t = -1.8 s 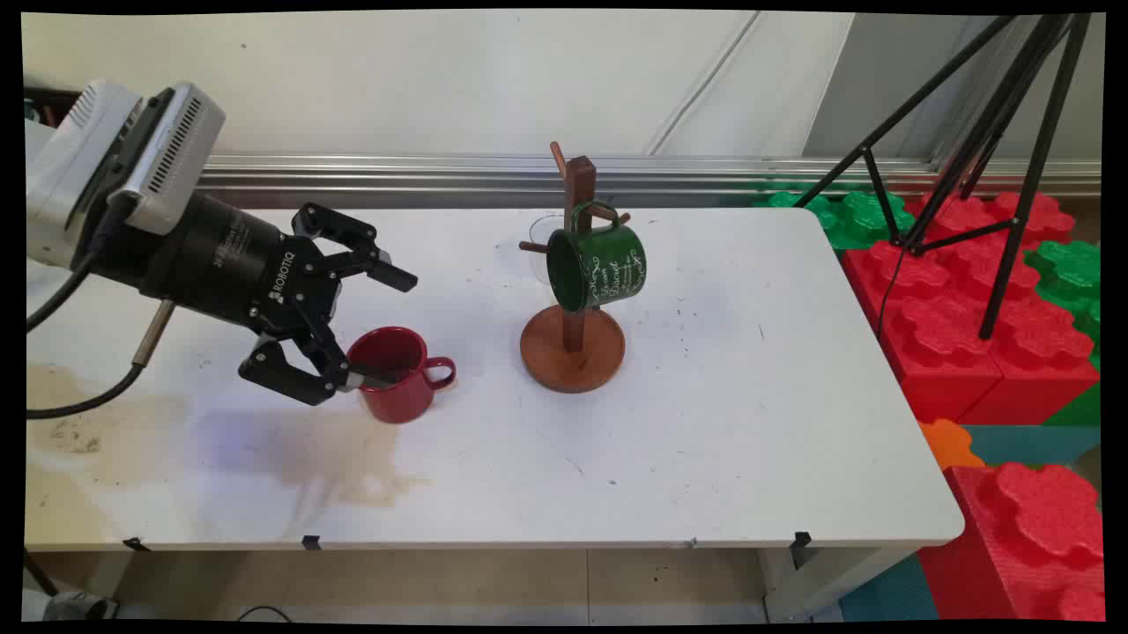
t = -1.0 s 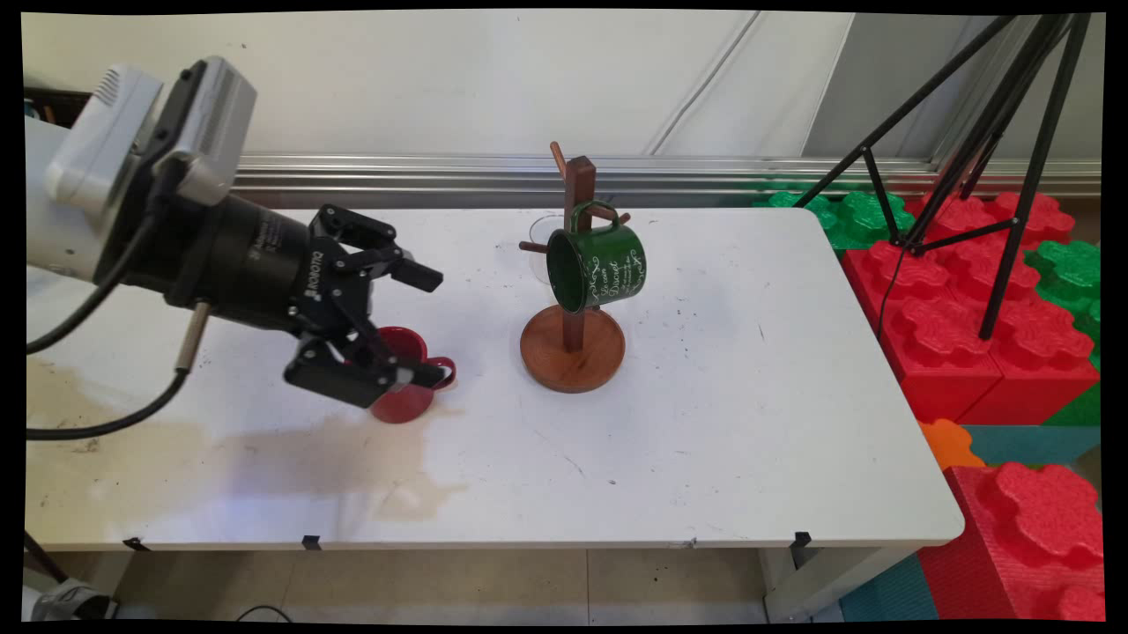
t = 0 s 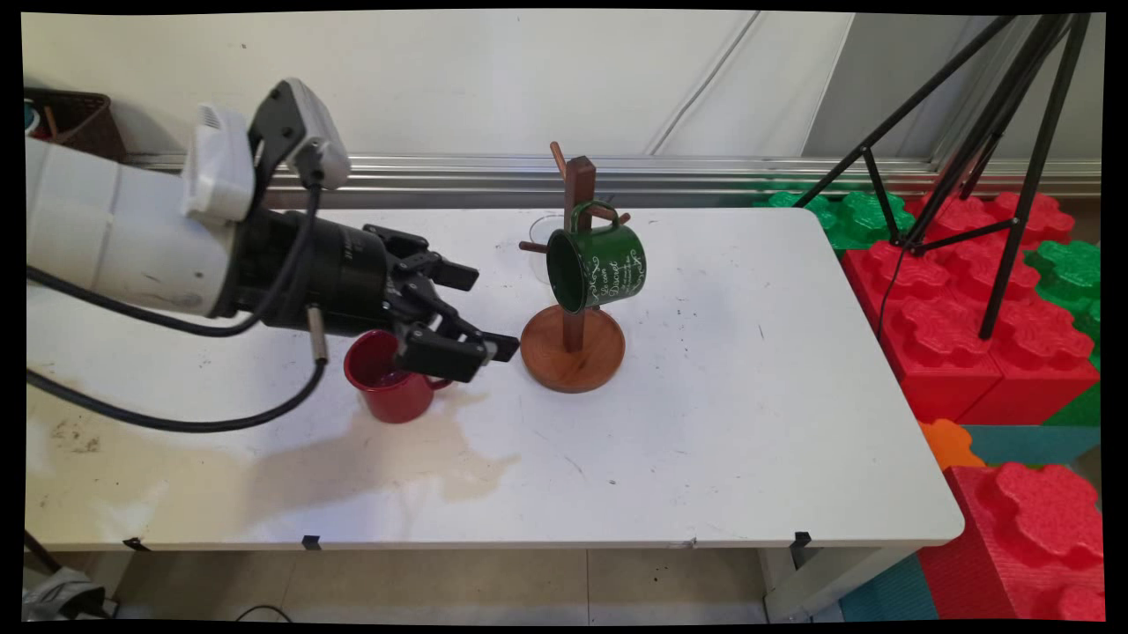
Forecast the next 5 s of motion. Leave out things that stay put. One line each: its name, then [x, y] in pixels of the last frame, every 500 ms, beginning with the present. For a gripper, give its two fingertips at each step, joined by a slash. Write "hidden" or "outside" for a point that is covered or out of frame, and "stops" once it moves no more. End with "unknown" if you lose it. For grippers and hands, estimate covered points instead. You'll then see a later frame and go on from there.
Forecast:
robot gripper: [474, 280]/[515, 349] [490, 290]/[541, 344] [506, 285]/[564, 325] [516, 282]/[578, 311] [534, 282]/[590, 299] [547, 277]/[605, 291] [564, 269]/[620, 282] [583, 267]/[634, 281] [596, 269]/[640, 284] [591, 273]/[619, 284] [586, 278]/[598, 285]

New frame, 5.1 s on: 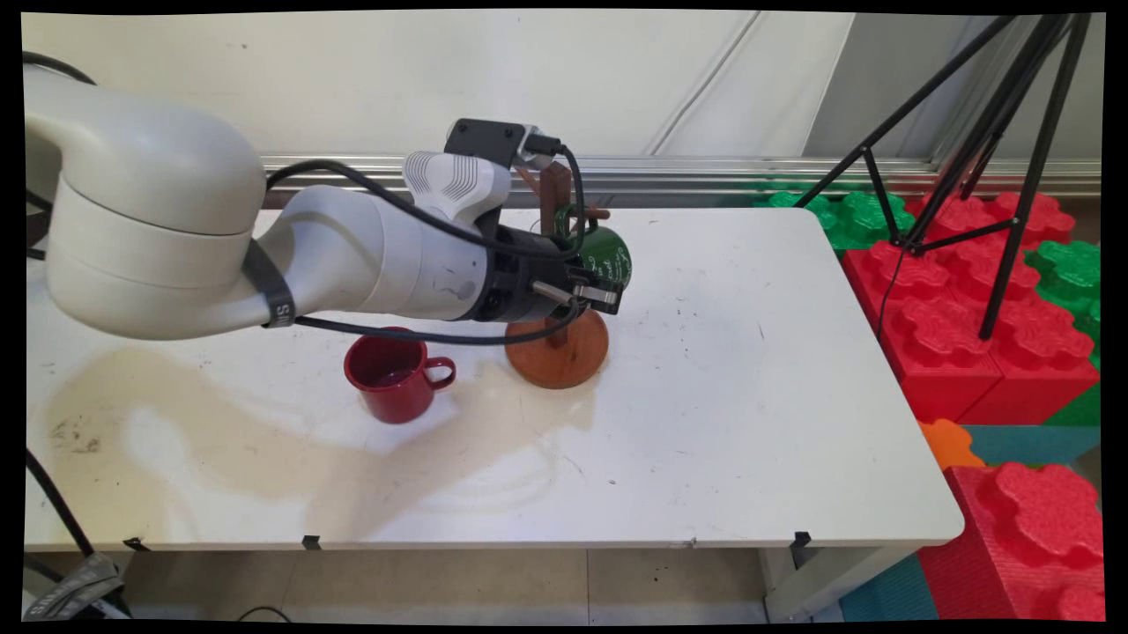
green mug: [583, 262] [596, 261] [608, 259] [631, 263] [630, 272] [601, 283] [573, 294] [493, 272] [434, 226] [390, 181] [369, 171]
wooden mug tree: [555, 282] [565, 282] [576, 283] stops
robot gripper: [585, 278]/[596, 285] [598, 280]/[607, 288] [610, 283]/[619, 291] [630, 290]/[639, 299] [627, 305]/[635, 314] [599, 321]/[607, 331] [571, 338]/[578, 348] [490, 316]/[497, 325] [427, 264]/[433, 274] [386, 215]/[390, 226] [363, 201]/[365, 210]

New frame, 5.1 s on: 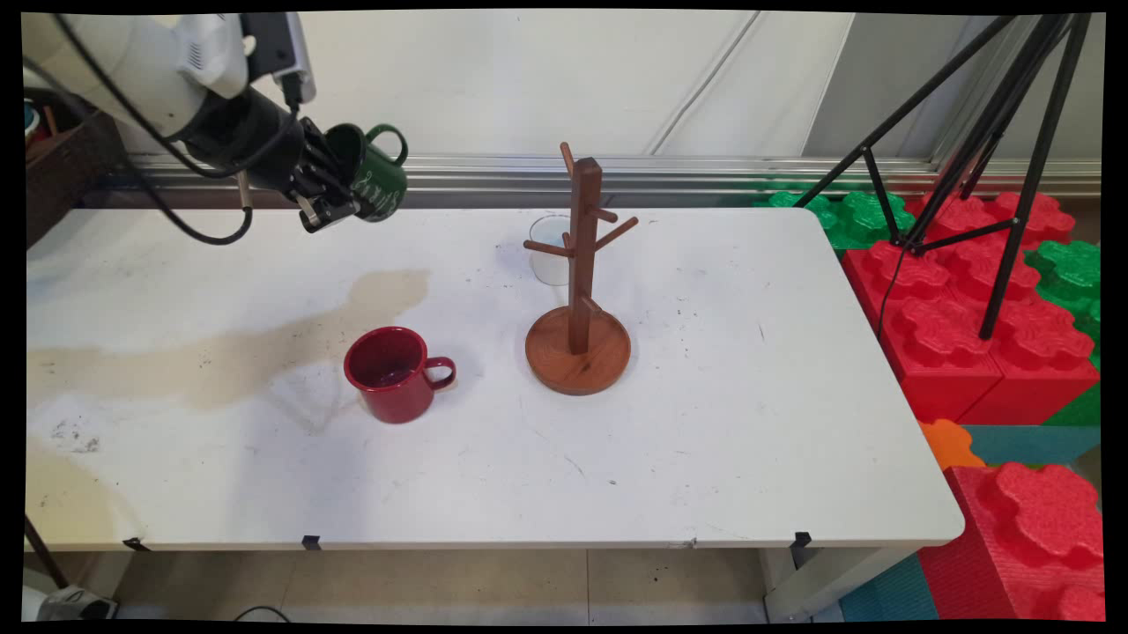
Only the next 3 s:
green mug: [365, 171] [345, 200] [331, 235] [328, 254] [330, 268] [331, 281] [331, 286]
robot gripper: [358, 199]/[359, 208] [337, 224]/[337, 233] [324, 256]/[322, 265] [321, 274]/[319, 282] [322, 284]/[320, 293] [322, 295]/[321, 304] [329, 286]/[318, 320]

